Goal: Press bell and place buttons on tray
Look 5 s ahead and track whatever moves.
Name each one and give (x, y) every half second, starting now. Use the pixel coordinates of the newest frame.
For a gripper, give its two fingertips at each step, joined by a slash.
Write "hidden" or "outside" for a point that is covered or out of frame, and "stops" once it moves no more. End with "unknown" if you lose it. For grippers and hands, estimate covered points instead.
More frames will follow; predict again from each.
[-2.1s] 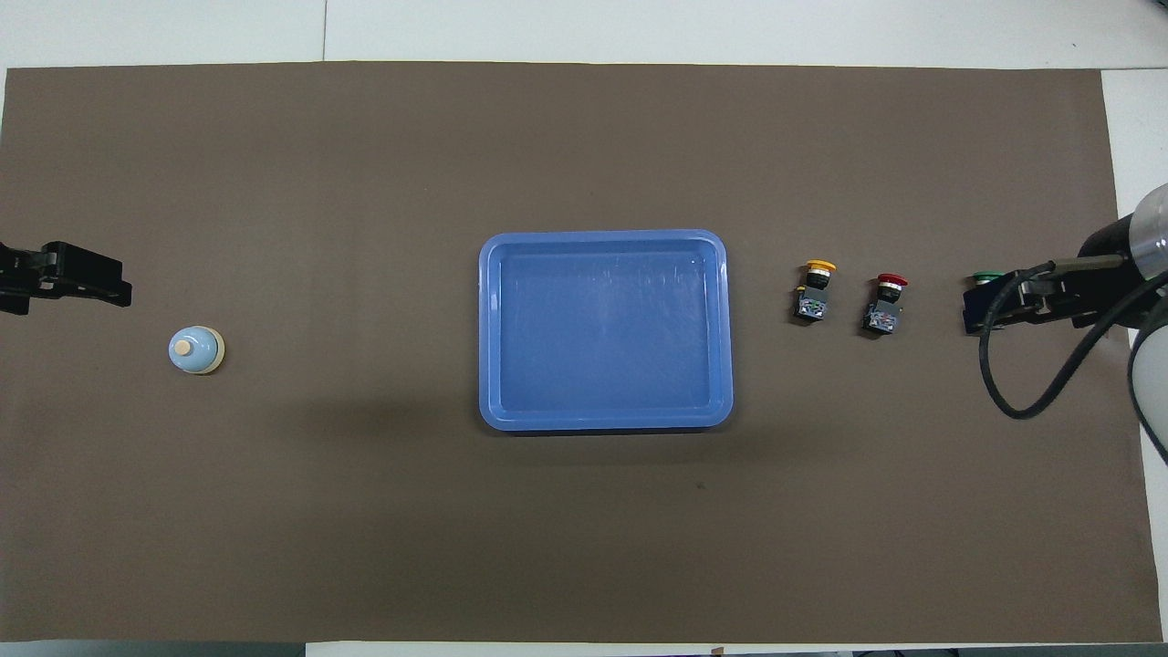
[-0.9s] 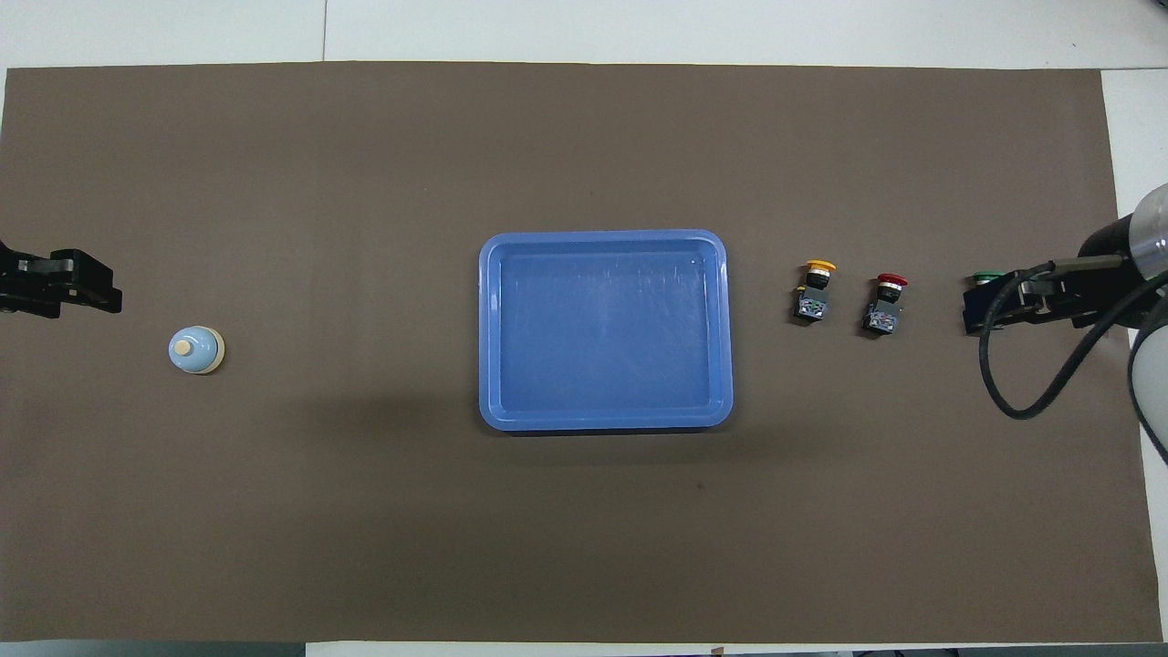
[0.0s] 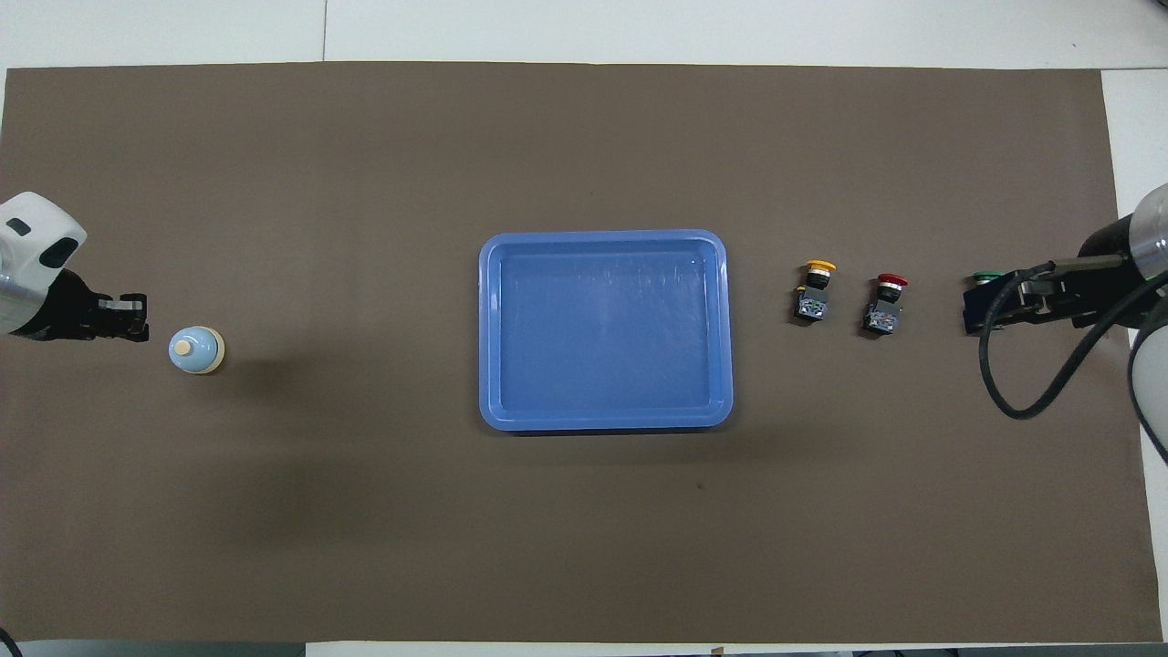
robot's left gripper: (139, 329)/(138, 330) (167, 331)/(167, 331) (178, 341)/(178, 341) (165, 332)/(165, 332) (149, 316)/(106, 320) (118, 319)/(28, 327) stops
robot's right gripper: (1076, 314)/(975, 320) (1076, 314)/(975, 320) (1076, 314)/(975, 320) (1076, 314)/(975, 320) (1076, 314)/(975, 320) (1076, 314)/(975, 320) (1076, 314)/(975, 320) (1076, 314)/(975, 320) (1082, 316)/(981, 320) (1045, 321)/(949, 326) (917, 317)/(839, 313)

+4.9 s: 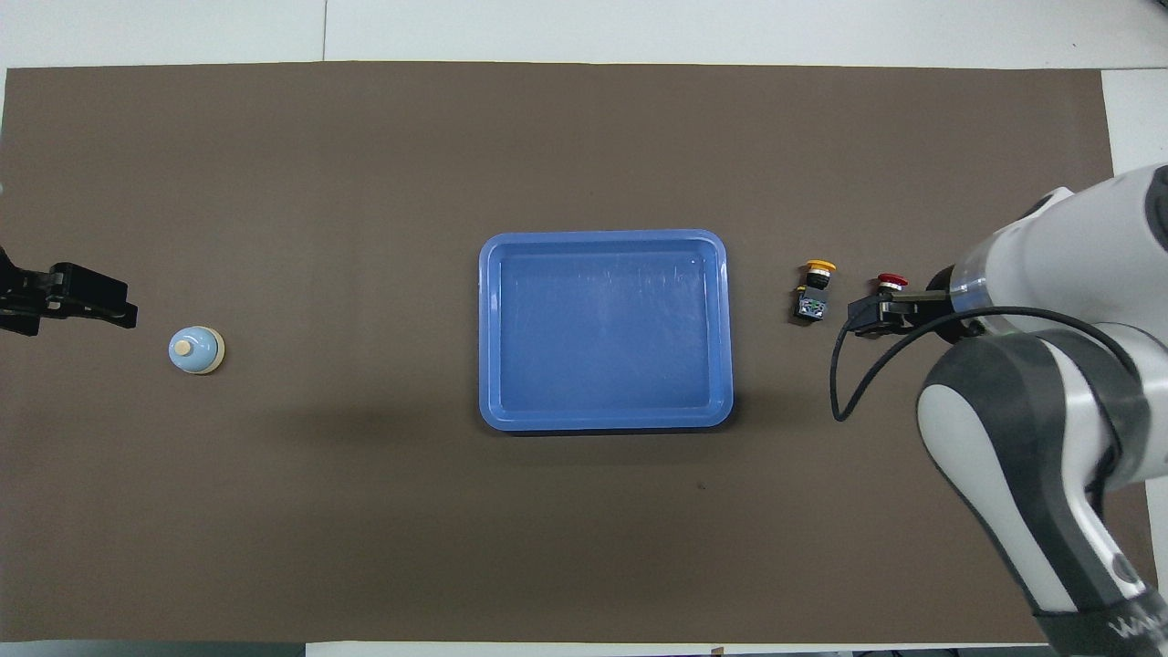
yellow-capped push button: (814, 292) (814, 292) (814, 292) (807, 288) (793, 283) hidden hidden hidden (675, 336) stops
robot's right gripper: (941, 326)/(859, 323) (869, 306)/(804, 300) (847, 297)/(786, 288) (817, 296)/(784, 291) (806, 295)/(778, 292) (709, 297)/(678, 300) (688, 321)/(659, 325) (686, 340)/(658, 341) (736, 326)/(669, 321) (896, 292)/(825, 277) (963, 320)/(898, 302)

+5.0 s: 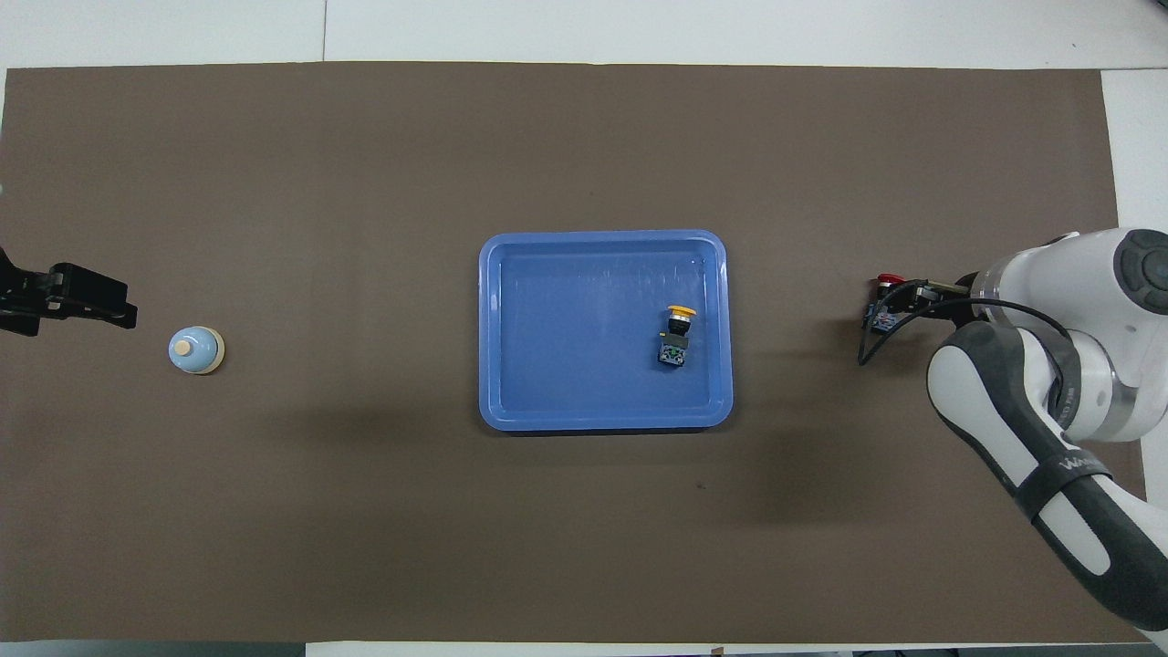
red-capped push button: (885, 305) (885, 305) (887, 305) (870, 297) (720, 288) hidden (611, 307) stops
robot's right gripper: (959, 322)/(895, 304) (935, 325)/(872, 309) (907, 326)/(864, 316) (880, 315)/(852, 310) (743, 295)/(712, 294) (625, 309)/(595, 310) (627, 319)/(599, 318) (655, 320)/(595, 310) (822, 267)/(750, 255) (1035, 272)/(964, 271) (1061, 306)/(993, 307)

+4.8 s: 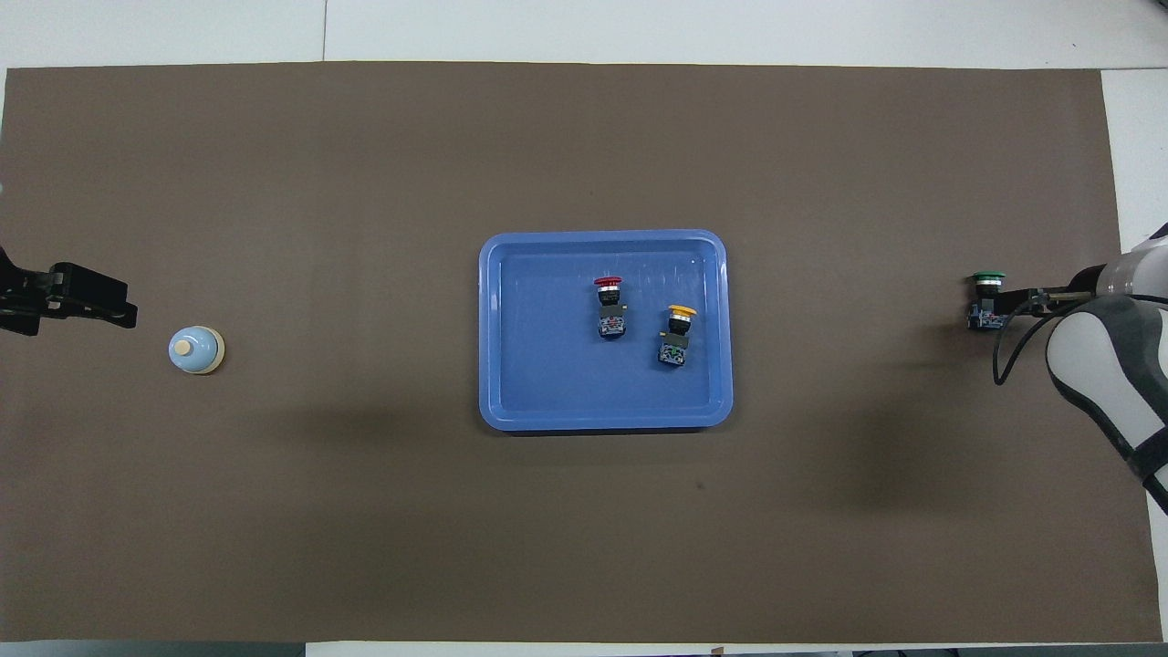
green-capped push button: (987, 303) (987, 303) (987, 303) (973, 291) (827, 283) (679, 281) hidden hidden hidden (557, 338) (557, 338)
robot's right gripper: (1070, 305)/(1002, 305) (1044, 308)/(978, 308) (1014, 315)/(966, 316) (996, 308)/(970, 309) (869, 268)/(840, 267) (630, 313)/(598, 310) (568, 324)/(539, 321) (570, 349)/(543, 346) (625, 321)/(560, 301) (839, 253)/(761, 249) (984, 287)/(893, 292)

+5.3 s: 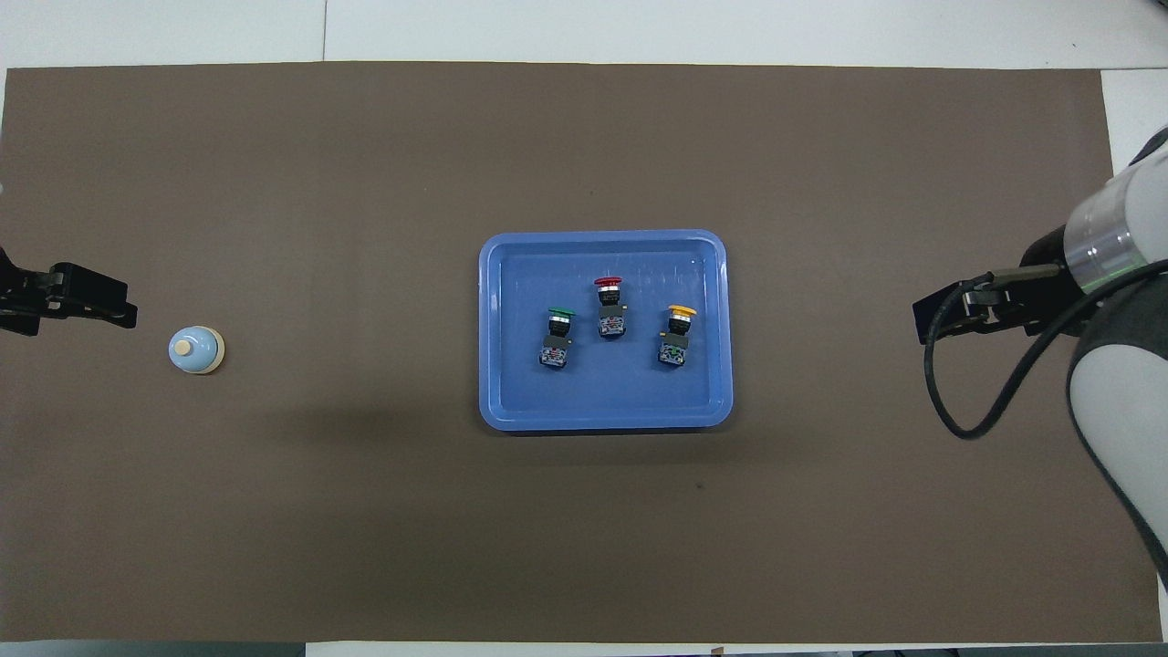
robot's left gripper: (121, 315)/(30, 323) (118, 305)/(25, 312) (113, 299)/(18, 308) (106, 292)/(11, 302) (98, 298)/(17, 309) (118, 333)/(117, 334) (158, 353)/(158, 353) (167, 340)/(166, 340) (180, 343)/(179, 343) (126, 321)/(115, 322) (120, 340)/(36, 354)
robot's right gripper: (1025, 321)/(926, 329) (1056, 324)/(953, 332) stops

